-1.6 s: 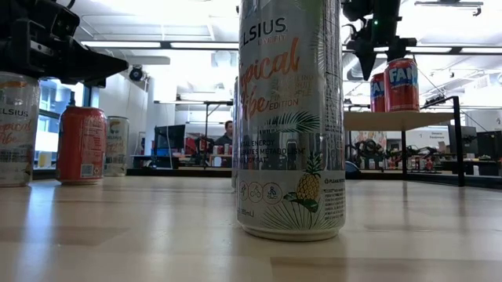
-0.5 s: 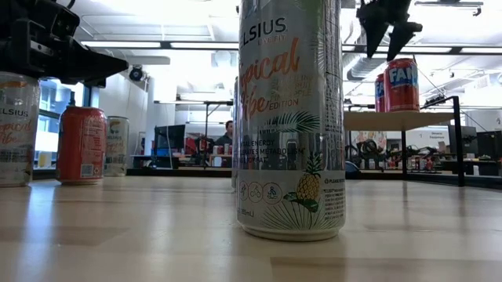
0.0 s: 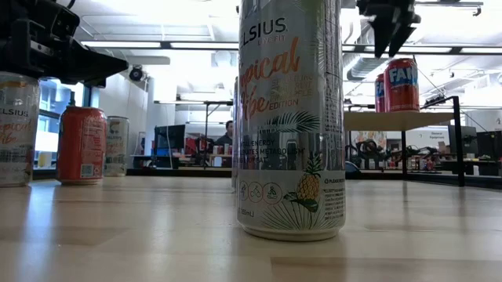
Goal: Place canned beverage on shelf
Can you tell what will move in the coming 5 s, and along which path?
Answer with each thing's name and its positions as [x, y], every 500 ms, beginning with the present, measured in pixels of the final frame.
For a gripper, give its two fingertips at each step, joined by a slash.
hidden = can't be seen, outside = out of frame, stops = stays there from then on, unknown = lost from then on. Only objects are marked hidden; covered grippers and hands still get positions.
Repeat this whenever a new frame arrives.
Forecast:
robot's right gripper: [378, 60]/[390, 59] [389, 65]/[399, 60] [381, 64]/[393, 57] [383, 66]/[396, 60] [388, 67]/[400, 61] [386, 42]/[400, 44] [399, 40]/[416, 44] [396, 52]/[414, 56] [398, 62]/[419, 67] stops

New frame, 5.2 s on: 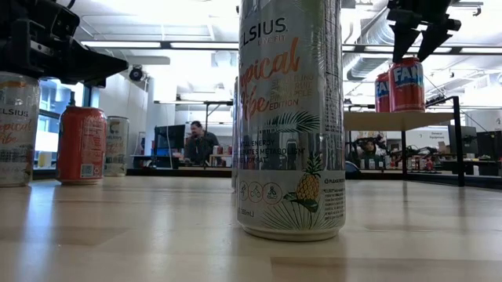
robot's right gripper: [396, 63]/[417, 64] [387, 20]/[403, 35] outside outside outside outside outside outside/[271, 14] [244, 48]/[264, 59] [239, 57]/[258, 67] [241, 71]/[261, 82]

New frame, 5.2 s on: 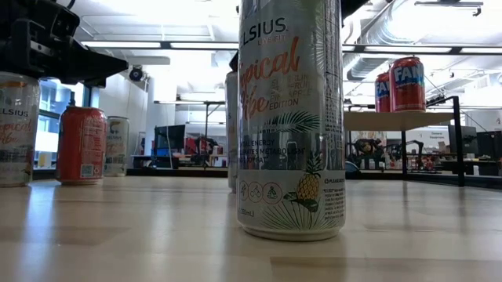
robot's right gripper: [238, 73]/[257, 85] [234, 58]/[250, 74] [238, 87]/[254, 97] [241, 91]/[250, 97] [271, 8]/[266, 22] outside [314, 28]/[308, 39] [300, 48]/[295, 57] [296, 51]/[292, 59] [297, 55]/[292, 62] [301, 62]/[296, 68]

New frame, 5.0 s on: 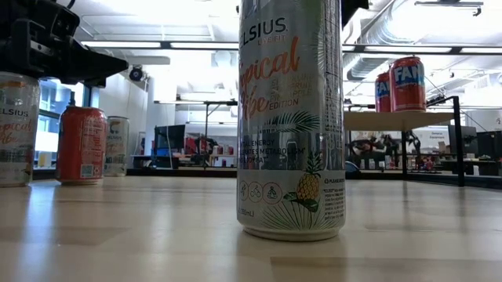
robot's right gripper: [301, 62]/[296, 68] [302, 45]/[299, 51] [270, 30]/[275, 25] [289, 87]/[289, 76] [277, 85]/[278, 72] [263, 69]/[265, 59] [260, 73]/[260, 61] [280, 101]/[277, 86] [301, 100]/[299, 86] [304, 82]/[304, 70] [295, 55]/[305, 60]

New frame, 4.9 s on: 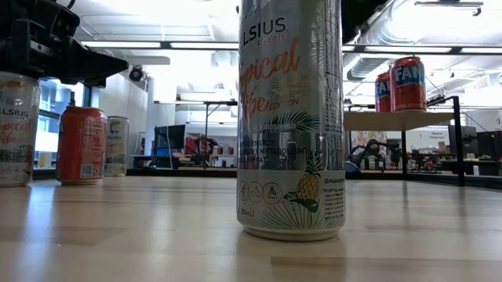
robot's right gripper: [302, 55]/[312, 55] [291, 78]/[300, 80] [303, 86]/[313, 87] [306, 96]/[316, 95] [280, 82]/[290, 82] [276, 71]/[287, 71] [283, 74]/[289, 75] [295, 74]/[295, 74] [299, 72]/[299, 72] [305, 76]/[305, 76] [310, 80]/[310, 80]

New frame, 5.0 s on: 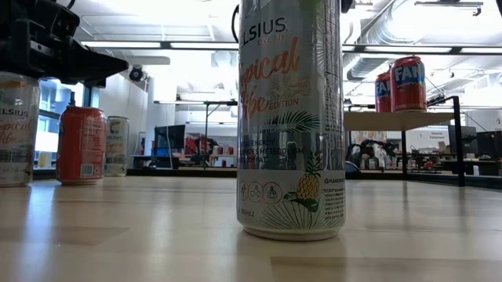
slim white Celsius can: hidden [336, 84] [337, 85] [337, 85] [340, 86] [345, 86] [348, 86] [351, 87] stops
robot's right gripper: [310, 80]/[310, 80] [321, 87]/[321, 87] [309, 84]/[309, 84] [304, 92]/[304, 92] [321, 96]/[321, 96] [323, 92]/[323, 92] [333, 92]/[333, 92] [337, 92]/[337, 92] [340, 92]/[340, 92] [336, 73]/[336, 73] [364, 59]/[364, 59]

